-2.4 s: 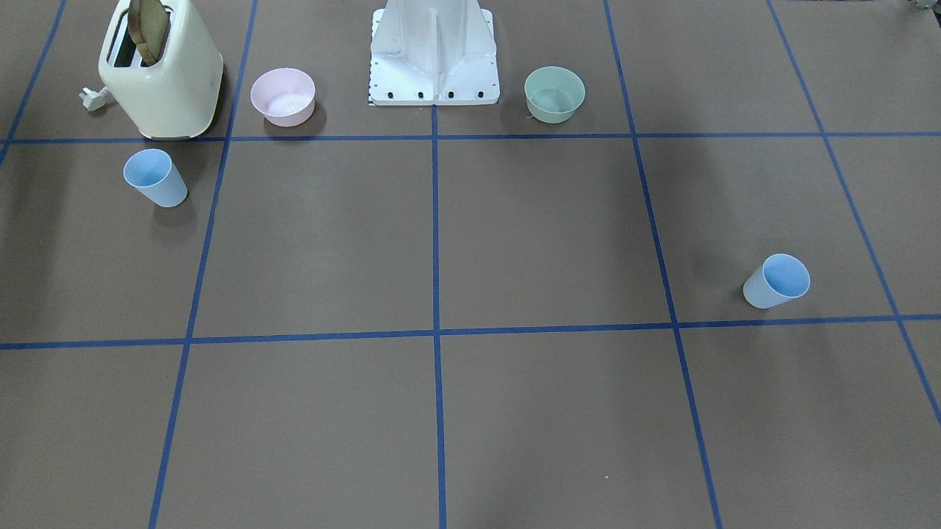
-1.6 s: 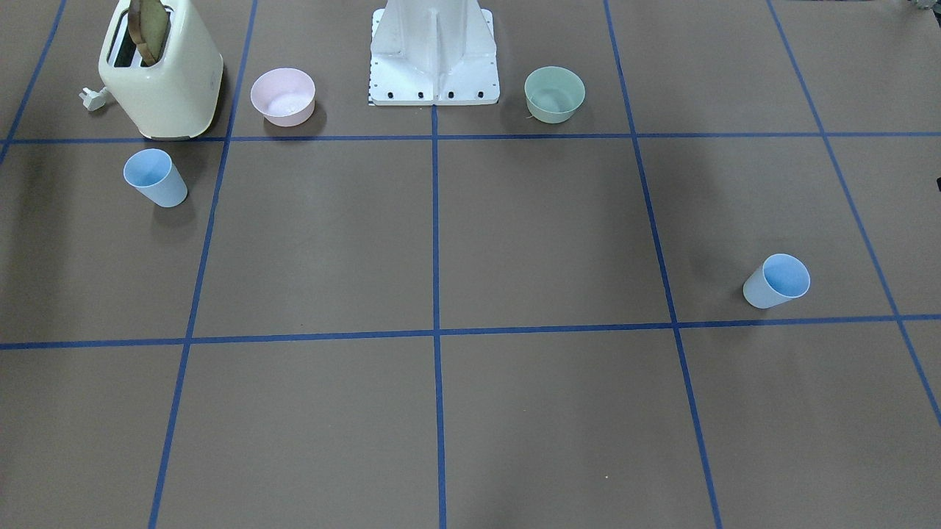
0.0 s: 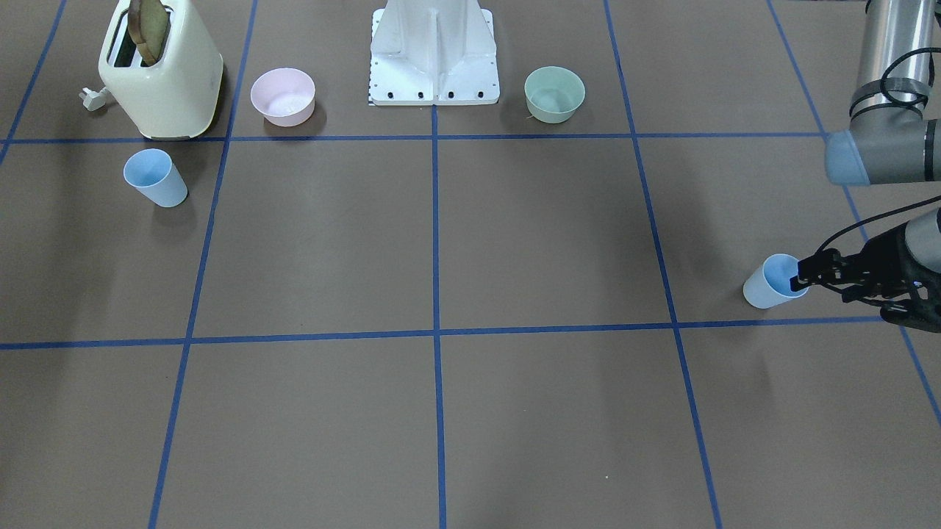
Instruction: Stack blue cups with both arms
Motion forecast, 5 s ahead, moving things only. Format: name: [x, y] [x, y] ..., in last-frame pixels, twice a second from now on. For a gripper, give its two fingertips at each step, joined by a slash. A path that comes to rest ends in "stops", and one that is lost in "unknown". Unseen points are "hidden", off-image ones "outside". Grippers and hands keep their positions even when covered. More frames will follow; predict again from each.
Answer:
light blue cup: [776, 281] [776, 281] [776, 280] [775, 278] [757, 275] [717, 271] [606, 262] [514, 245] [483, 239] [457, 234] [447, 234]
robot's left gripper: [841, 297]/[792, 286] [838, 289]/[795, 280] [826, 285]/[792, 277] [811, 281]/[789, 276] [793, 277]/[792, 277] [744, 267]/[743, 267] [625, 254]/[624, 255] [532, 236]/[531, 236] [486, 232]/[485, 232] [471, 226]/[470, 226] [467, 225]/[466, 225]
robot's right gripper: outside [12, 142]/outside [27, 142]/outside [32, 142]/outside [35, 143]/outside [60, 147]/[4, 165] [81, 153]/[27, 168] [107, 159]/[53, 172] [122, 163]/[70, 175] [144, 171]/[97, 184] [149, 177]/[110, 188]

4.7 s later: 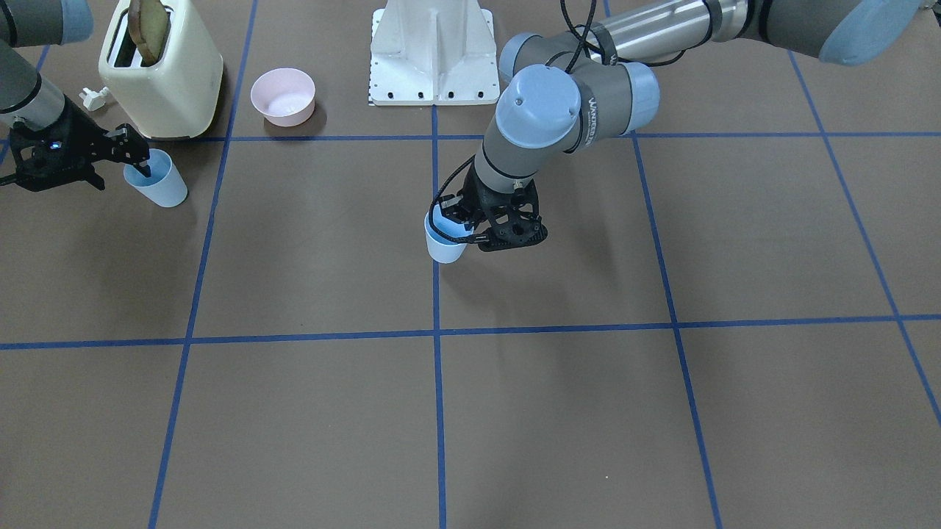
light blue cup: [156, 176] [156, 176] [157, 176] [159, 176] [161, 177] [175, 190] [240, 196] [310, 202] [373, 211] [409, 216] [420, 215]
robot's left gripper: [469, 225]/[468, 225] [466, 226]/[465, 226] [463, 230]/[461, 230] [459, 229]/[457, 230] [472, 228]/[439, 229] [495, 234]/[460, 233] [574, 250]/[538, 246] [660, 267]/[624, 260] [733, 277]/[697, 268] [775, 279]/[738, 269] [788, 278]/[751, 268]
robot's right gripper: [148, 174]/[102, 186] [150, 178]/[112, 188] [150, 183]/[123, 191] [139, 187]/[137, 187] [140, 185]/[138, 185] [149, 194]/[148, 195] [202, 202]/[200, 203] [276, 204]/[274, 204] [352, 221]/[350, 221] [400, 218]/[398, 219] [415, 219]/[414, 219]

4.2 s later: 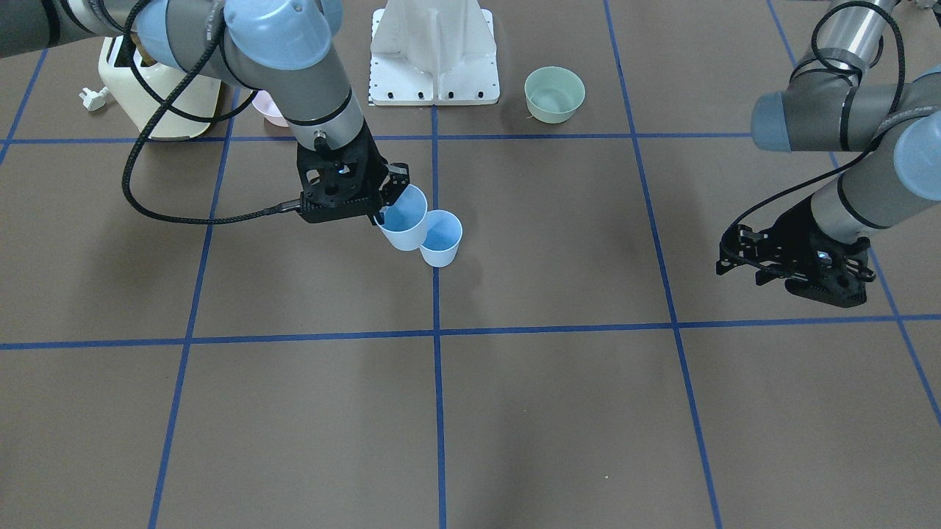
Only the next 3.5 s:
light blue cup: [403, 216] [414, 215] [426, 214] [437, 213] [438, 228] stops
robot's left gripper: [754, 279]/[717, 269] [784, 279]/[747, 269] [789, 278]/[752, 267] [788, 277]/[752, 267] [789, 277]/[752, 267] [814, 281]/[776, 271] [888, 277]/[842, 264] outside/[901, 236]
robot's right gripper: [378, 222]/[376, 222] [410, 218]/[408, 219] [417, 218]/[415, 218] [417, 217]/[415, 217] [424, 216]/[404, 219] [380, 238]/[317, 246] [200, 301]/[128, 301] [13, 318]/outside

